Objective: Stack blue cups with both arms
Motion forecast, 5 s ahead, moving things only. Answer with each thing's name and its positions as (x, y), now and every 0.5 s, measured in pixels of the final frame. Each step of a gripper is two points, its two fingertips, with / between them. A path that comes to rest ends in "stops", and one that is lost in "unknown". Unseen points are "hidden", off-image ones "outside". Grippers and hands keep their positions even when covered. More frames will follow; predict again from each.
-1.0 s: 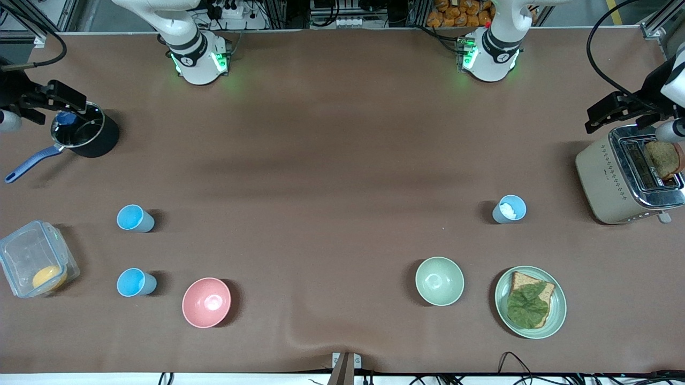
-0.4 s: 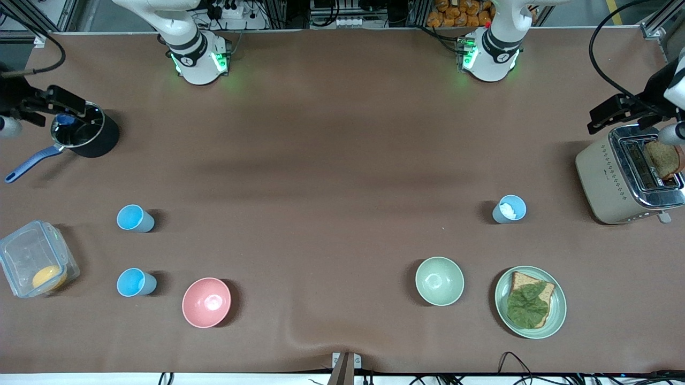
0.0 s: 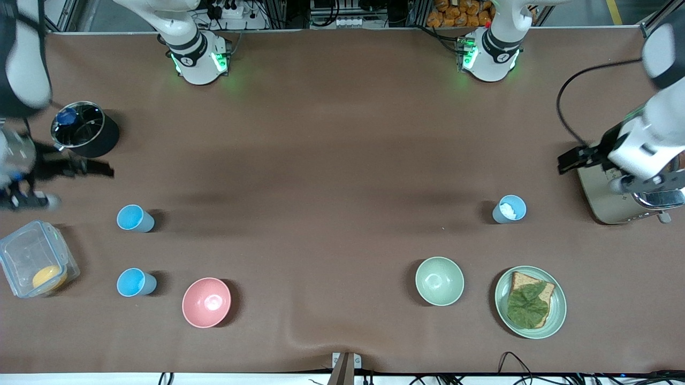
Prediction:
blue cup: (135, 218) (135, 218) (135, 218) (135, 218) (131, 217) (126, 213) (130, 199) (150, 191) (164, 187) (169, 185) (171, 184)
pale blue cup with white contents: (510, 210) (510, 210) (510, 210) (510, 210) (510, 210) (502, 209) (466, 200) (397, 179) (354, 166) (337, 161) hidden
robot's left gripper: (561, 171)/(600, 167) (541, 193)/(576, 189) (527, 206)/(555, 203) (520, 210)/(544, 207) (520, 207)/(533, 205) (518, 208)/(519, 208) (481, 199)/(481, 199) (403, 172)/(403, 172) (351, 157)/(352, 157) (346, 157)/(347, 157) (342, 162)/(352, 159)
robot's right gripper: (75, 174)/(111, 174) (89, 209)/(118, 212) (103, 213)/(131, 216) (115, 213)/(133, 215) (122, 216)/(123, 216) (113, 213)/(115, 213) (117, 199)/(119, 199) (141, 189)/(143, 189) (157, 184)/(159, 184) stops

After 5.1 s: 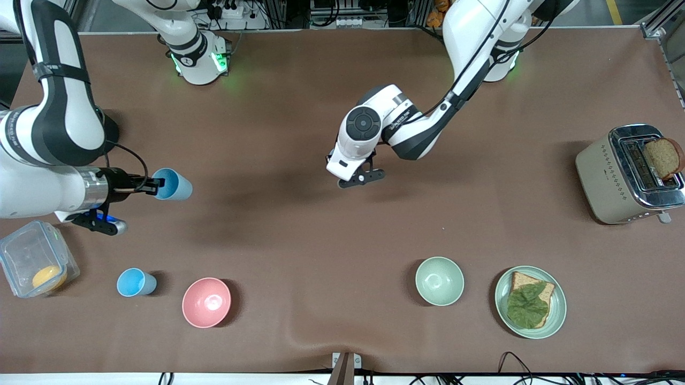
blue cup: (171, 184) (224, 176) (295, 159) (332, 158) (337, 154) stops
robot's left gripper: (339, 165)/(354, 161) (359, 177)/(390, 167) (439, 178)/(473, 164) (532, 177)/(571, 168) (544, 173)/(583, 164) (556, 165)/(597, 158) (571, 156)/(615, 149) (572, 154)/(616, 147) (573, 153)/(616, 145) (570, 149)/(614, 144) (570, 146)/(615, 142)
robot's right gripper: (162, 181)/(163, 181) (216, 171)/(218, 172) (284, 155)/(286, 156) (321, 153)/(323, 154) (326, 147)/(328, 148) (329, 150)/(330, 151) (331, 146)/(334, 148) (304, 156)/(326, 165) (206, 191)/(236, 198) (106, 177)/(143, 178) (65, 141)/(108, 138)

